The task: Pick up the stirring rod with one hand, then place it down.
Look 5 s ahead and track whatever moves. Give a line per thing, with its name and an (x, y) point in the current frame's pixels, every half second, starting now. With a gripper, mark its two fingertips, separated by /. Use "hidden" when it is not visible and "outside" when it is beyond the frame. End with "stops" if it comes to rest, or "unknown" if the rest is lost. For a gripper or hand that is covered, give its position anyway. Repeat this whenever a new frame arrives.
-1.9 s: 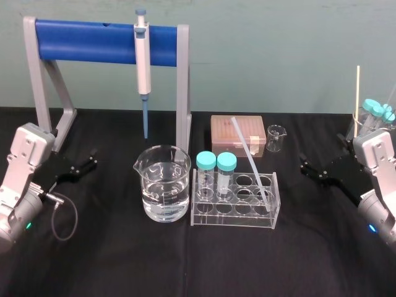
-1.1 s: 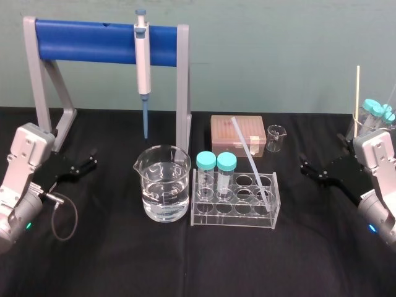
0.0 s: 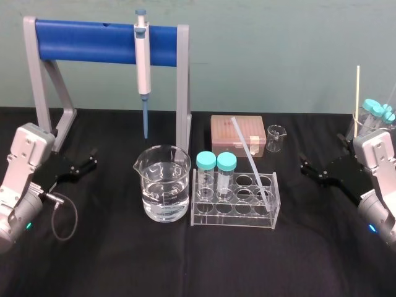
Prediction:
robot's right gripper: (300, 154)/(334, 137) (300, 152)/(334, 136) (279, 119)/(312, 105) (240, 106)/(271, 90) (217, 118)/(246, 99) (218, 128)/(246, 110) (222, 134)/(250, 117) (222, 136)/(250, 120) (223, 135)/(251, 119) (222, 135)/(251, 118) (226, 132)/(245, 120)

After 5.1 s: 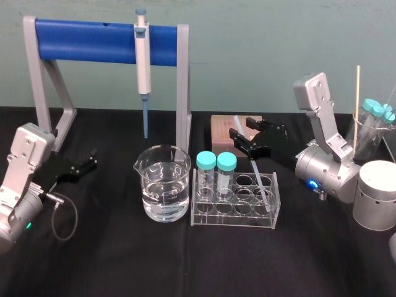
translucent white stirring rod: (252, 163) (256, 162) (259, 152) (261, 142) (264, 123) (279, 93) (284, 92) (282, 94) (281, 95) (279, 96) (278, 95)
robot's right gripper: (228, 131)/(244, 121) (236, 128)/(240, 126) (238, 123)/(240, 121) (244, 112)/(247, 110) (252, 85)/(255, 84) (272, 49)/(275, 47) (276, 50)/(280, 49) (273, 53)/(277, 52) (272, 55)/(275, 53) (270, 55)/(273, 53) (268, 55)/(271, 53)

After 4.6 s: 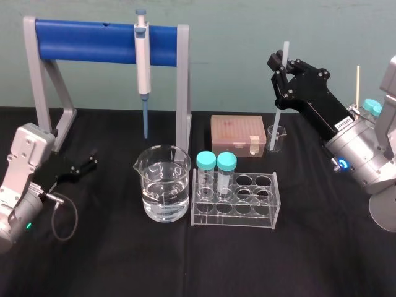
translucent white stirring rod: (279, 96) (278, 95) (277, 94) (276, 98) (273, 116) (270, 130) (268, 134) (264, 139) (263, 146) (263, 152) (263, 156)
robot's right gripper: (270, 55)/(273, 53) (268, 54)/(271, 53) (266, 54)/(269, 52) (267, 55)/(270, 53) (260, 79)/(263, 78) (259, 94)/(262, 92) (255, 92)/(259, 91) (252, 102)/(255, 101) (251, 110)/(254, 109) (250, 116)/(253, 115) (251, 120)/(254, 119)

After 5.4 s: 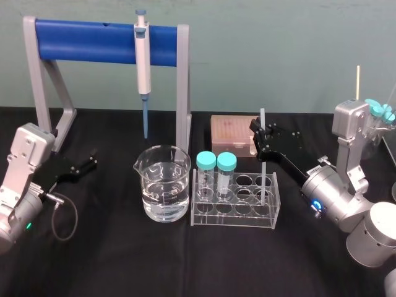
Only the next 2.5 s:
translucent white stirring rod: (263, 157) (256, 157) (255, 159) (254, 161) stops
robot's right gripper: (251, 121)/(254, 119) (242, 121)/(258, 115) (236, 124)/(265, 113) (241, 115)/(272, 104) (280, 119)/(316, 114) (281, 118)/(316, 113)

